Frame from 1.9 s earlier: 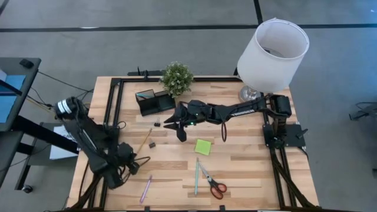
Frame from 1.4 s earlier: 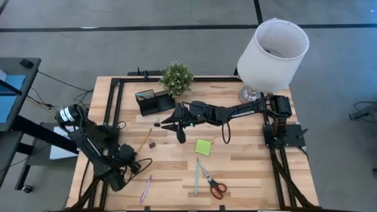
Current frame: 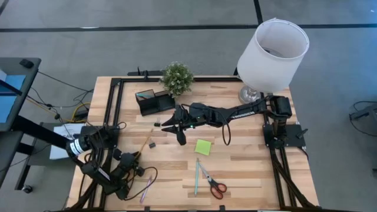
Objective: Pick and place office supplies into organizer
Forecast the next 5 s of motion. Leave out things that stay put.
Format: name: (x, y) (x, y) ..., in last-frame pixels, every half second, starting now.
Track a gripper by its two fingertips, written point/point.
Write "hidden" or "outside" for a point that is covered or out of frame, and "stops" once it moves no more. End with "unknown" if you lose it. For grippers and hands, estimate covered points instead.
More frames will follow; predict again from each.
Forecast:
yellow pencil: (144, 141) (146, 142) (147, 143) (147, 143) (144, 140) (139, 129) (132, 101) (127, 92) (133, 86) hidden hidden
black binder clip: (152, 144) (156, 148) (159, 150) stops
robot's left gripper: (139, 153)/(141, 154) (139, 153)/(140, 153) (140, 151)/(140, 151) (139, 149)/(139, 149) (139, 145)/(139, 145) (133, 129)/(133, 129) (121, 110)/(121, 111) (119, 102)/(119, 102) (128, 99)/(128, 99) (128, 95)/(128, 96) (136, 96)/(137, 97)
robot's right gripper: (162, 129)/(162, 126) (164, 131)/(164, 128) (163, 142)/(162, 138) (158, 139)/(155, 132) (154, 139)/(151, 132) (158, 126)/(158, 120) (164, 121)/(164, 117) (161, 127)/(161, 122) (162, 125)/(162, 121) (162, 122)/(163, 117) (165, 122)/(166, 117)

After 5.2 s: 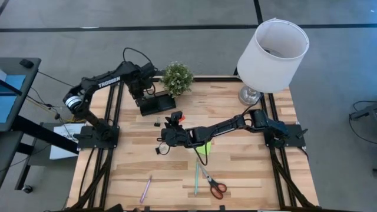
robot's left gripper: (136, 96)/(137, 98) (134, 90)/(135, 92) (137, 83)/(138, 86) (130, 93)/(132, 95) (145, 109)/(146, 112) (148, 112)/(149, 114) (149, 110)/(150, 112) (150, 109)/(151, 111) (150, 110)/(151, 112) (148, 111)/(149, 113) (160, 136)/(159, 139)
robot's right gripper: (166, 122)/(166, 117) (166, 121)/(167, 117) (177, 129)/(178, 124) (192, 145)/(193, 140) (196, 178)/(193, 174) (196, 176)/(193, 173) (196, 172)/(192, 169) (190, 167)/(187, 164) (192, 165)/(188, 163) (185, 165)/(182, 162) (179, 168)/(176, 163)

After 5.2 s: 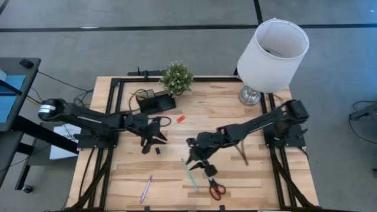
teal pen: (190, 175) (190, 175) (190, 175) (191, 174) (194, 172) (191, 159) (173, 130) hidden (114, 117) hidden hidden
robot's left gripper: (167, 140)/(167, 143) (182, 158)/(180, 160) (185, 163)/(183, 165) (188, 166)/(186, 168) (190, 166)/(189, 167) (187, 160)/(187, 161) (167, 129)/(167, 129) (134, 96)/(134, 96) (133, 86)/(133, 86) (130, 84)/(130, 84) (126, 100)/(127, 100)
robot's right gripper: (189, 169)/(187, 165) (201, 178)/(197, 173) (200, 181)/(197, 176) (199, 184)/(196, 179) (202, 189)/(199, 184) (205, 193)/(202, 188) (208, 196)/(204, 192) (209, 196)/(204, 192) (208, 196)/(204, 192) (207, 193)/(203, 189) (203, 189)/(199, 185)

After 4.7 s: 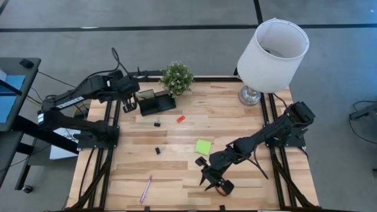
black mesh desk organizer: (155, 102) (155, 102) (155, 102) (155, 102) (155, 102) (157, 103) (161, 105) stops
robot's left gripper: (129, 91)/(129, 91) (129, 104)/(130, 106) (129, 114)/(132, 116) (136, 113)/(139, 114) (137, 115)/(140, 116) (134, 117)/(135, 118) (130, 124)/(130, 124) (133, 133)/(133, 133) (138, 135)/(138, 135) (152, 147)/(152, 147) (150, 172)/(150, 172)
robot's right gripper: (205, 190)/(201, 186) (203, 189)/(199, 185) (203, 189)/(199, 184) (203, 189)/(199, 184) (203, 189)/(199, 184) (204, 189)/(200, 184) (207, 195)/(203, 190) (193, 183)/(190, 178) (183, 170)/(181, 165) (174, 140)/(174, 135) (175, 142)/(175, 137)

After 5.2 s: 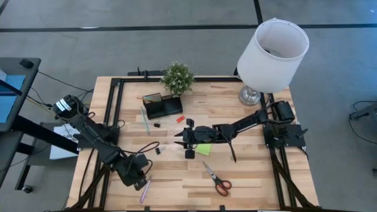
purple pen: (146, 189) (146, 189) (146, 189) (146, 189) (146, 189) (146, 189) (146, 189) (146, 189) (146, 186) (146, 180) (156, 166)
robot's left gripper: (146, 177)/(146, 177) (147, 174)/(149, 178) (149, 171)/(151, 175) (150, 169)/(152, 173) (151, 168)/(154, 171) (150, 169)/(153, 172) (146, 175)/(148, 178) (143, 181)/(146, 184) (145, 179)/(147, 181) (152, 172)/(152, 173) (166, 156)/(167, 157)
robot's right gripper: (174, 141)/(175, 136) (174, 139)/(175, 134) (175, 142)/(175, 137) (175, 142)/(175, 137) (174, 143)/(175, 138) (177, 159)/(175, 154) (177, 161)/(174, 156) (177, 159)/(175, 154) (178, 160)/(175, 155) (178, 160)/(175, 155) (180, 164)/(177, 159)

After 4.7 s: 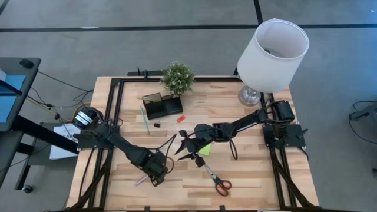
purple pen: (146, 177) (162, 158) (163, 156) hidden hidden hidden hidden hidden hidden hidden hidden
robot's left gripper: (156, 166)/(156, 167) (170, 152)/(171, 153) (171, 150)/(172, 151) (174, 148)/(174, 149) (172, 148)/(172, 149) (166, 125)/(167, 126) (152, 91)/(153, 92) (160, 82)/(161, 83) (160, 87)/(161, 87) (157, 91)/(159, 94) (161, 99)/(163, 101)
robot's right gripper: (178, 160)/(176, 155) (186, 165)/(183, 160) (190, 174)/(187, 169) (181, 157)/(180, 152) (188, 138)/(190, 133) (192, 134)/(193, 129) stops

